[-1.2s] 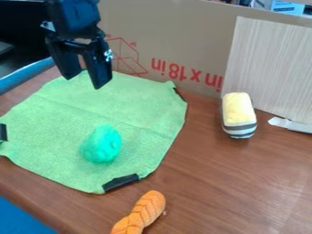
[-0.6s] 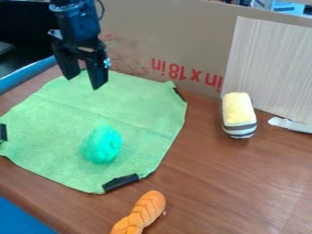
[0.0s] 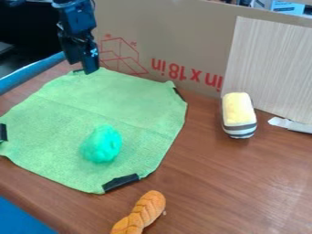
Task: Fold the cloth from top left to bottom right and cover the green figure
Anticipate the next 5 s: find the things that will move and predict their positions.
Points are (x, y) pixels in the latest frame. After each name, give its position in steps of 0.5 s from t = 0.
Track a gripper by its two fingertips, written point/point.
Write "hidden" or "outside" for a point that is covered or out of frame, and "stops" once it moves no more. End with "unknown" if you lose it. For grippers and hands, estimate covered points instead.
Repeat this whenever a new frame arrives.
green cloth: (96, 126) (96, 126) (96, 126) (96, 126) (96, 126) (96, 126) (96, 126) (96, 126) (95, 121) (94, 118) (95, 125)
black robot gripper: (75, 63)/(91, 72) (74, 57)/(88, 67) (74, 58)/(88, 70) (77, 61)/(92, 74) (82, 60)/(98, 73) (79, 56)/(96, 70) (78, 63)/(90, 72) (79, 69)/(86, 74) (78, 64)/(83, 67) (77, 60)/(80, 63) (77, 77)/(78, 80)

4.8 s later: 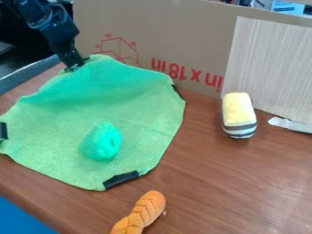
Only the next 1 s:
green cloth: (95, 121) (96, 130) (95, 135)
black robot gripper: (74, 67)/(77, 70) (81, 91)/(81, 95) (86, 101)/(83, 105)

